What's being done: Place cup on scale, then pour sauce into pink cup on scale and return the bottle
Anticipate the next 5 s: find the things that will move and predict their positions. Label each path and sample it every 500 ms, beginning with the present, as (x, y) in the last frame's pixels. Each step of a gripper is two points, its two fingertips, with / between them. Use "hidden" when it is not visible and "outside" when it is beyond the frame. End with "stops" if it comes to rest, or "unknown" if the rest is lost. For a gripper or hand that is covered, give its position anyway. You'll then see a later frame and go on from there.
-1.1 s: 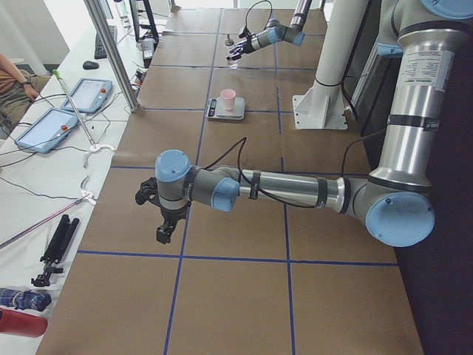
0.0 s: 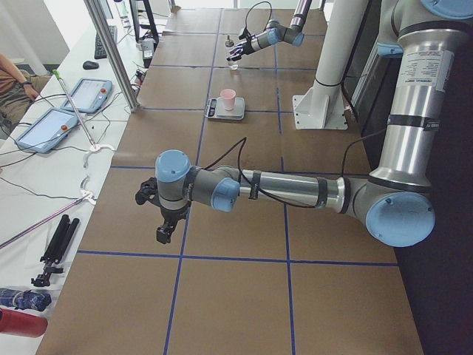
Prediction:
robot's right gripper: (228, 59)/(230, 53) (228, 60)/(231, 53) (229, 60)/(232, 52) (230, 59)/(233, 51) (239, 56)/(241, 48) (248, 40)/(250, 30) (249, 28)/(250, 16) (241, 16)/(240, 3) (229, 3)/outside outside (239, 2)/outside

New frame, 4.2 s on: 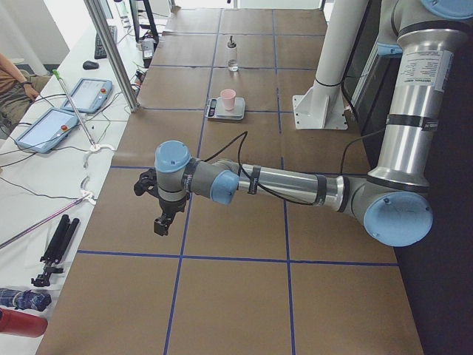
robot's left gripper: (166, 233)/(182, 212) (171, 238)/(186, 216) (181, 245)/(194, 222) (192, 254)/(205, 231) (201, 265)/(211, 240) (201, 266)/(212, 241) (203, 261)/(210, 235) (203, 259)/(209, 232) stops
robot's right gripper: outside outside (239, 5)/outside (237, 8)/(236, 2) stops

